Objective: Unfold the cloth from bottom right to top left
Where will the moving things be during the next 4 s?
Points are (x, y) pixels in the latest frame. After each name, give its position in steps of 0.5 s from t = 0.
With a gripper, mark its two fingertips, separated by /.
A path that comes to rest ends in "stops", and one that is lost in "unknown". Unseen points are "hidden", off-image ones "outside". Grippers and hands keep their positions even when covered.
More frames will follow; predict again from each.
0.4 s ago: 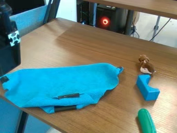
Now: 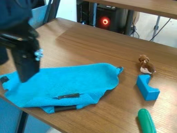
blue cloth with black tape: (61, 86) (61, 86) (61, 86) (61, 86) (62, 87) (62, 86) (62, 85) (60, 76) (59, 71)
black robot gripper: (23, 82)/(1, 64) (42, 90)/(23, 74) (61, 98)/(45, 85) (70, 107)/(55, 94) (68, 108)/(61, 102) (63, 95)/(60, 93) (57, 74)/(54, 73) (54, 51)/(52, 49) (52, 37)/(50, 36)

